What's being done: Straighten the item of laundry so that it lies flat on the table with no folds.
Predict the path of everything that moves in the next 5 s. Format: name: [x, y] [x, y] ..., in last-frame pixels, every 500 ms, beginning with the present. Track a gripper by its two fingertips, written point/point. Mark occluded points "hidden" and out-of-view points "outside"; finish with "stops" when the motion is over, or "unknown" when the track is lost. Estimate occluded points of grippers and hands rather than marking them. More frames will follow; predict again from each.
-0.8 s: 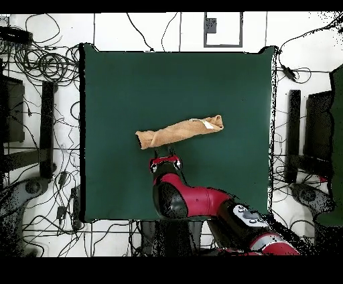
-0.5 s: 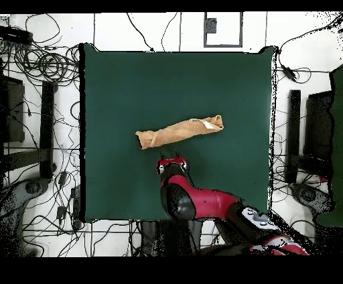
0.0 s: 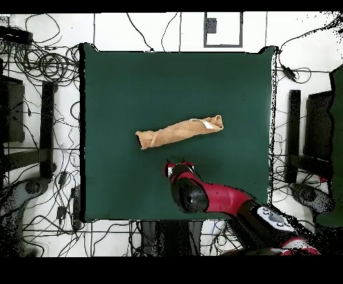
rolled tan towel: [179, 132] [179, 128] [178, 122] [177, 116] [177, 116] [177, 116] [177, 116] [177, 116] [177, 116] [177, 116] [177, 122]
gripper: [171, 160]/[181, 159] [171, 147]/[181, 146] [166, 131]/[176, 129] [168, 110]/[179, 108] [177, 91]/[188, 90] [179, 89]/[190, 88] [173, 86]/[183, 86] [173, 87]/[183, 87] [171, 90]/[180, 90] [164, 99]/[173, 100] [150, 120]/[159, 122]

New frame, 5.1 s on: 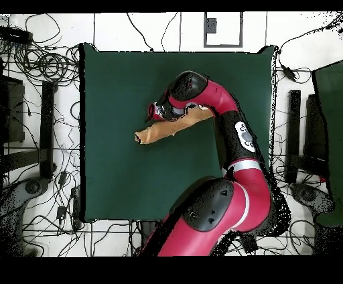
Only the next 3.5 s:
rolled tan towel: [177, 123] [177, 124] [181, 128] stops
gripper: [149, 122]/[158, 123] [149, 123]/[158, 124] [161, 127]/[171, 127] [174, 122]/[184, 120] [177, 127]/[188, 126] [184, 130]/[195, 130] stops

